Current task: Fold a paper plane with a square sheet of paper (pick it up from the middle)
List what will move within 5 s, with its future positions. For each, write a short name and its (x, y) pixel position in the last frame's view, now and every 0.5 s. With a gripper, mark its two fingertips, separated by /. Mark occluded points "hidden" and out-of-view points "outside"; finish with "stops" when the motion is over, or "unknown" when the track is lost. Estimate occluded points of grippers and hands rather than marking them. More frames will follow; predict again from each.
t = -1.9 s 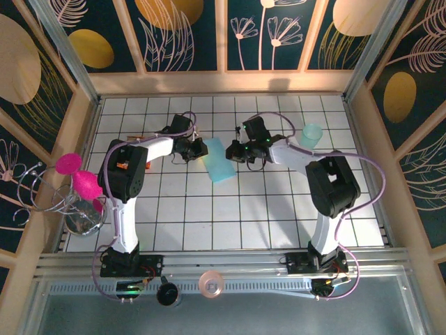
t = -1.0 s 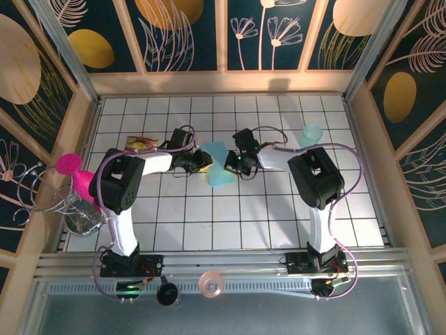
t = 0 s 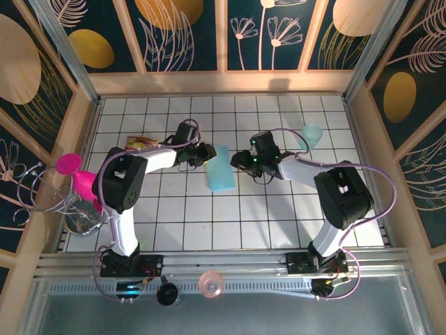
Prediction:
robot's right gripper: (232, 163)/(240, 167) (230, 173)/(237, 176) (228, 179)/(235, 182) (226, 182)/(233, 185) (226, 178)/(230, 180) (229, 180)/(230, 180) (233, 184)/(233, 184) (228, 180)/(228, 180) (220, 173)/(220, 173) (216, 173)/(216, 173) (216, 173)/(216, 173)

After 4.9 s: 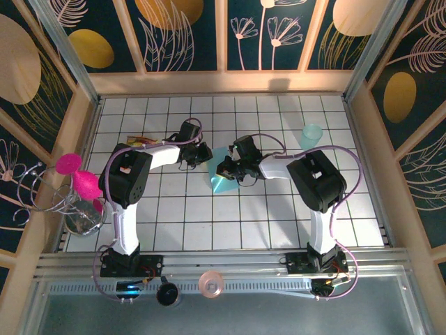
robot's left gripper: (208, 158)/(210, 157) (208, 158)/(210, 157) (208, 158)/(210, 157) (208, 158)/(210, 157) (208, 158)/(210, 157) (208, 158)/(210, 157) (208, 158)/(210, 157) (202, 150)/(205, 149) (199, 156)/(201, 155) (210, 167)/(210, 167) (212, 173)/(212, 173)

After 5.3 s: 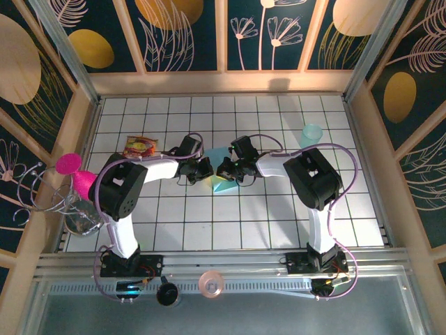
robot's left gripper: (211, 174)/(211, 174) (211, 174)/(211, 174) (211, 174)/(211, 174) (214, 168)/(214, 168) (221, 180)/(221, 180) (221, 184)/(221, 184) (220, 185)/(220, 185) (217, 189)/(217, 189) (211, 191)/(211, 191) (217, 183)/(217, 183) (214, 185)/(214, 185)

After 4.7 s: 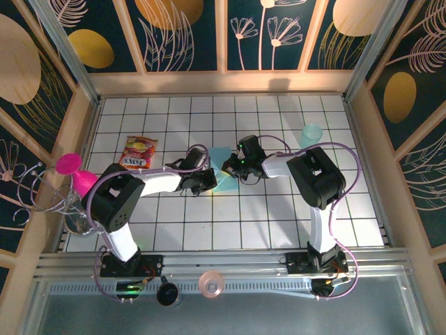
robot's left gripper: (214, 184)/(214, 184) (214, 184)/(214, 184) (214, 185)/(214, 185) (214, 185)/(214, 185) (213, 185)/(213, 185) (217, 168)/(222, 166) (212, 171)/(217, 169) (211, 174)/(216, 172) stops
robot's right gripper: (223, 170)/(223, 170) (222, 166)/(222, 166) (218, 174)/(218, 174) (221, 176)/(221, 176) (239, 160)/(239, 160) (235, 161)/(240, 164) (230, 167)/(237, 173) (229, 168)/(233, 172) (225, 170)/(229, 174) (221, 170)/(224, 173) (221, 173)/(222, 173)

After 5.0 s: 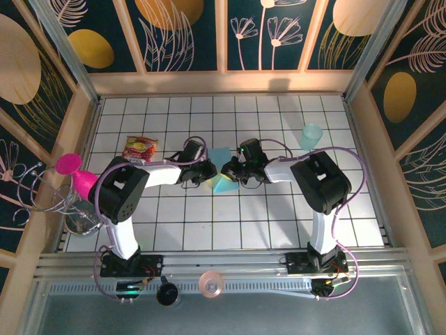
light blue folded paper: (222, 170) (225, 155) (218, 136) (220, 136) (222, 135) (224, 134) (220, 130) (197, 131) (188, 138) (195, 147) (201, 155)
robot's left gripper: (212, 174)/(214, 173) (203, 159)/(211, 154) (206, 152)/(214, 144) (212, 148)/(216, 143) (214, 143)/(217, 140) (216, 145)/(218, 142) (215, 138)/(215, 138) (190, 135)/(191, 135) (189, 146)/(190, 146) (208, 158)/(214, 159) (201, 152)/(216, 153)
robot's right gripper: (221, 173)/(222, 174) (225, 155)/(225, 155) (220, 142)/(220, 142) (220, 141)/(220, 141) (224, 139)/(224, 139) (225, 138)/(226, 138) (229, 137)/(233, 142) (255, 129)/(265, 138) (271, 137)/(281, 146) (280, 139)/(290, 149) (252, 148)/(262, 154)

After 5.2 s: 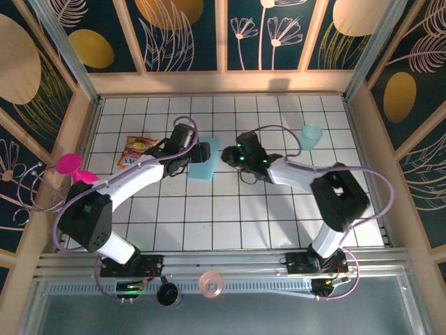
light blue folded paper: (204, 158) (211, 162) (219, 165) (224, 167) stops
robot's left gripper: (187, 150)/(205, 149) (165, 163)/(187, 156) (174, 166)/(194, 158) (189, 167)/(206, 159) (203, 178)/(216, 172) (208, 184)/(214, 181) (214, 174)/(219, 171) (213, 171)/(215, 169) (214, 171)/(215, 171) stops
robot's right gripper: (225, 154)/(232, 158) (201, 156)/(206, 159) (208, 165)/(214, 167) (224, 165)/(231, 168) (227, 169)/(233, 172) (228, 170)/(233, 173) (228, 170)/(233, 173) (228, 170)/(233, 173) (229, 165)/(235, 169) (220, 166)/(234, 162) (212, 184)/(226, 172)

